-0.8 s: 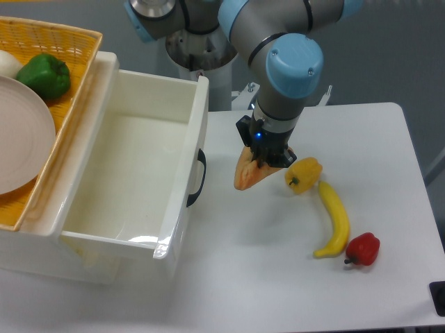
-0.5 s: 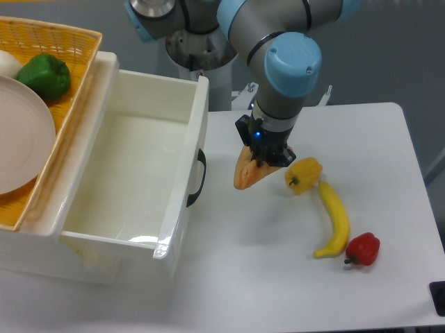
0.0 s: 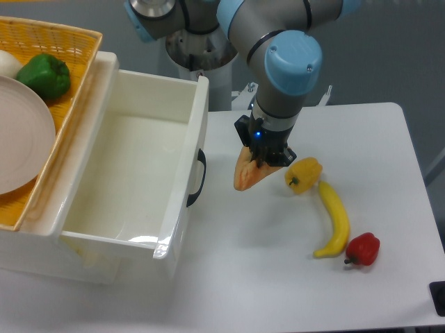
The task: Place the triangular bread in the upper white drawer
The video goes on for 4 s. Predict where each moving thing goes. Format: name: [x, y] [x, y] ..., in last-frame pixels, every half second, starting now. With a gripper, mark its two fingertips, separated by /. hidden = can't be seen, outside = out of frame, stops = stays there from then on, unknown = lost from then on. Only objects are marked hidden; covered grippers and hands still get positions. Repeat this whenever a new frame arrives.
triangular bread: [256, 167] [252, 165] [221, 156] [189, 147] [157, 137] [145, 141] [140, 153] [141, 174] [150, 205]
gripper: [256, 164]/[255, 163] [253, 161]/[252, 161] [238, 145]/[237, 145] [199, 135]/[197, 134] [157, 135]/[155, 134] [158, 142]/[135, 133] [173, 145]/[128, 127] [175, 143]/[130, 125] [185, 142]/[139, 126]

